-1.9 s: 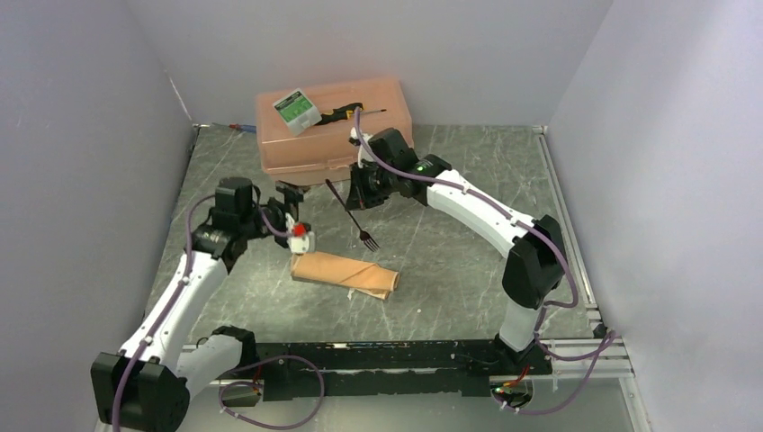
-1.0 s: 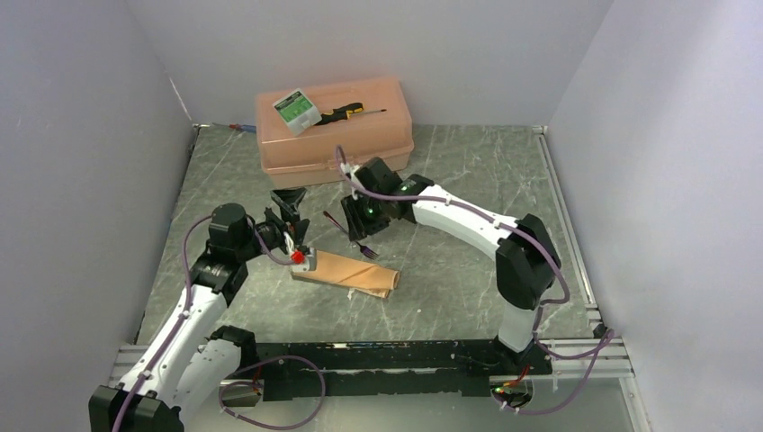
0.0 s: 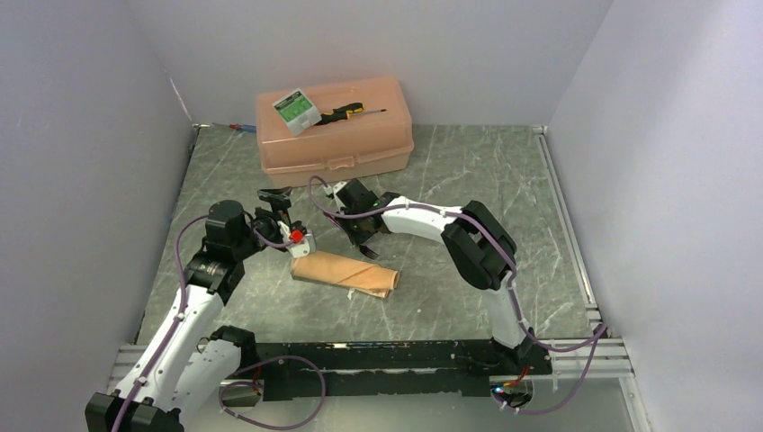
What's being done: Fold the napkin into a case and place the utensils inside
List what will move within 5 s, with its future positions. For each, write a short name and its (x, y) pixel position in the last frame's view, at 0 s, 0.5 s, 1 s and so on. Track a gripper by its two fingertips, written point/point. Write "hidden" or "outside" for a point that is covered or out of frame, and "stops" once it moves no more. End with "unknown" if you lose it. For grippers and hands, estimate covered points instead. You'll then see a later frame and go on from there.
dark purple fork: (352, 236) (354, 226) (343, 210) (343, 226) (334, 227) (333, 219) (333, 211) (332, 210) (331, 209) (333, 208) (338, 205)
robot's left gripper: (292, 189)/(301, 220) (295, 193)/(303, 224) (306, 209)/(309, 237) (313, 195)/(314, 217) (316, 200)/(316, 214) (311, 200)/(311, 200) (306, 190)/(306, 190) (305, 190)/(305, 190) (304, 192)/(304, 192) (303, 189)/(303, 189) (301, 192)/(301, 215)
robot's right gripper: (352, 243)/(356, 240) (359, 235)/(359, 235) (348, 214)/(348, 214) (344, 230)/(345, 229) (338, 233)/(339, 233) (330, 236)/(345, 223) (360, 212)/(374, 211) (352, 215)/(364, 216) (368, 212)/(385, 214) (355, 218)/(361, 220) (367, 214)/(367, 215)

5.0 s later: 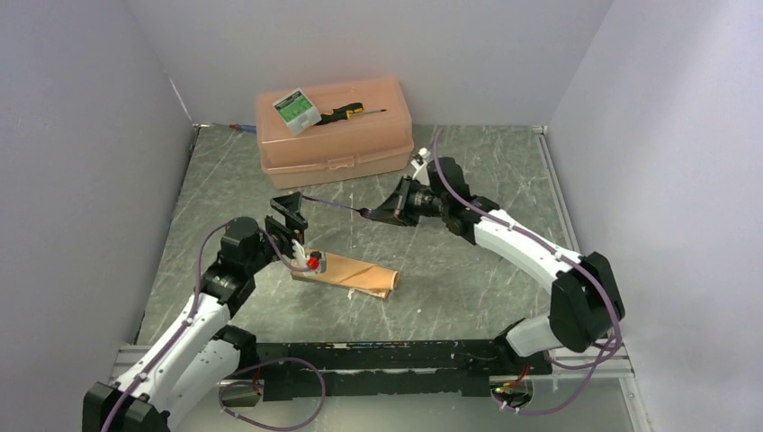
dark purple fork: (339, 205) (383, 265) (395, 285) (391, 283) (389, 285) (383, 278) stops
robot's left gripper: (300, 194)/(301, 219) (295, 237)/(304, 255) (291, 260)/(298, 267) (294, 259)/(299, 263) (293, 262)/(297, 265) stops
robot's right gripper: (371, 216)/(371, 216) (420, 269)/(421, 269) (426, 287)/(426, 287) (421, 284)/(422, 284) (419, 290)/(420, 290) (413, 284)/(413, 284) (408, 280)/(408, 281) (401, 283)/(401, 283) (403, 288)/(403, 288) (407, 285)/(407, 285) (405, 281)/(405, 281)

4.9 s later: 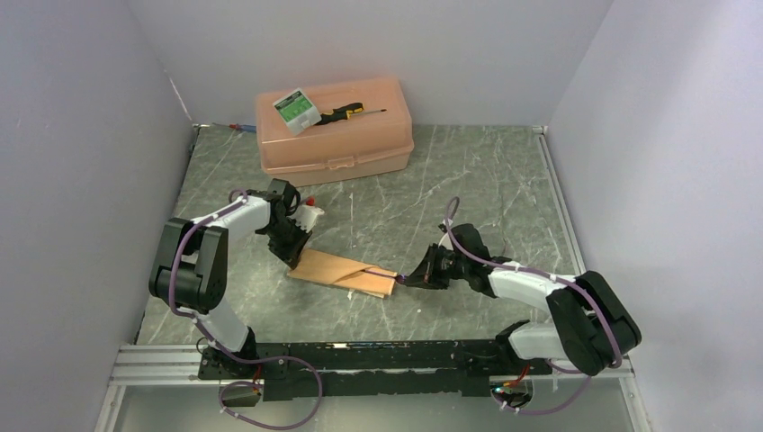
dark purple fork: (379, 274) (373, 274) (366, 272) (360, 271) (359, 274) (360, 276) (360, 276) (359, 275) stops
robot's left gripper: (294, 266)/(295, 267) (294, 266)/(295, 267) (294, 267)/(295, 267) (294, 267)/(295, 267) (295, 267)/(295, 267) (294, 267)/(295, 267) (294, 267)/(295, 267) (295, 267)/(295, 267) (294, 267)/(294, 267) (288, 262)/(296, 267) (278, 240)/(300, 251)
robot's right gripper: (406, 282)/(406, 282) (398, 279)/(398, 279) (393, 278)/(393, 279) (385, 277)/(385, 277) (376, 278)/(389, 282) (400, 266)/(414, 268) (395, 279)/(401, 279) (391, 278)/(393, 278) (386, 274)/(394, 275) (455, 224)/(482, 236) (496, 235)/(522, 249)

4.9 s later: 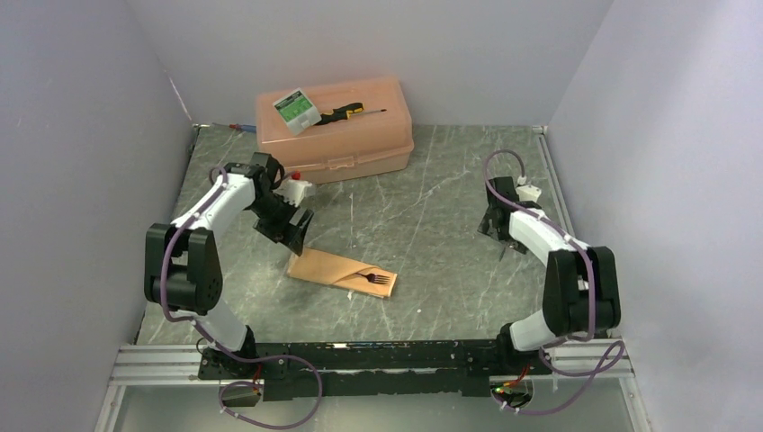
iridescent fork: (510, 235) (509, 235) (469, 217) (412, 213) (351, 221) (320, 217) (304, 212) (303, 214) (302, 213) (300, 210) (322, 200)
robot's left gripper: (279, 241)/(301, 253) (267, 213)/(291, 223) (270, 205)/(293, 214) (277, 176)/(290, 210) (309, 187)/(309, 215) (307, 189)/(307, 204) (306, 197)/(306, 197) (299, 200)/(299, 200) (297, 198)/(297, 198) (294, 195)/(294, 195) (296, 194)/(291, 221)
robot's right gripper: (495, 234)/(522, 248) (500, 239)/(506, 242) (481, 233)/(481, 233) (395, 231)/(395, 232) (354, 241)/(354, 241) (326, 235)/(326, 235) (319, 234)/(321, 236) (328, 230)/(336, 237) (329, 229)/(337, 235) (328, 226)/(328, 226) (348, 217)/(348, 217)

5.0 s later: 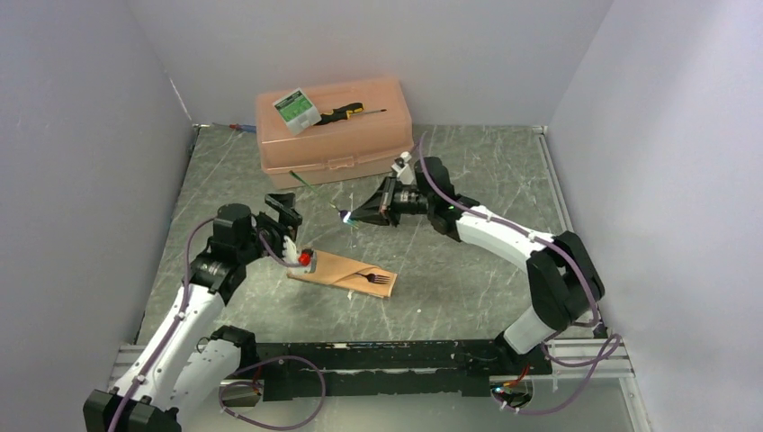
iridescent fork: (324, 199) (383, 242) (394, 283) (388, 284) (383, 284) (367, 280) (357, 276) stops
robot's left gripper: (294, 195)/(291, 225) (278, 230)/(291, 248) (288, 256)/(298, 261) (290, 260)/(299, 264) (291, 261)/(298, 264) (292, 262)/(297, 265) (292, 262)/(297, 265) (292, 263)/(296, 265) (290, 264)/(294, 266) (275, 242)/(289, 248) (229, 210)/(255, 211)
robot's right gripper: (352, 215)/(352, 216) (411, 255)/(411, 255) (423, 292)/(424, 292) (416, 289)/(416, 289) (411, 289)/(411, 289) (395, 282)/(395, 282) (384, 278)/(384, 278) (376, 276)/(377, 276) (370, 273)/(385, 275) (384, 256)/(413, 256) (467, 210)/(500, 220)

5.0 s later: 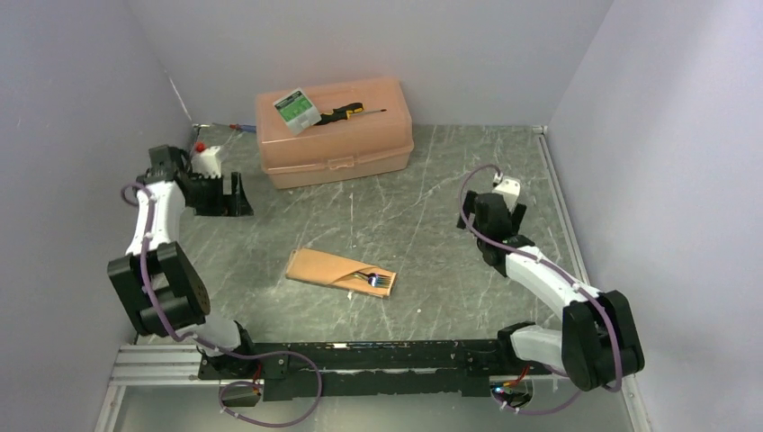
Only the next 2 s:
robot's left gripper: (228, 212)/(254, 212) (239, 222)/(265, 222) (248, 218)/(274, 221) (252, 211)/(280, 215) unknown
robot's right gripper: (471, 213)/(504, 223) (503, 208)/(534, 223) (490, 213)/(522, 221) (491, 208)/(523, 215) unknown

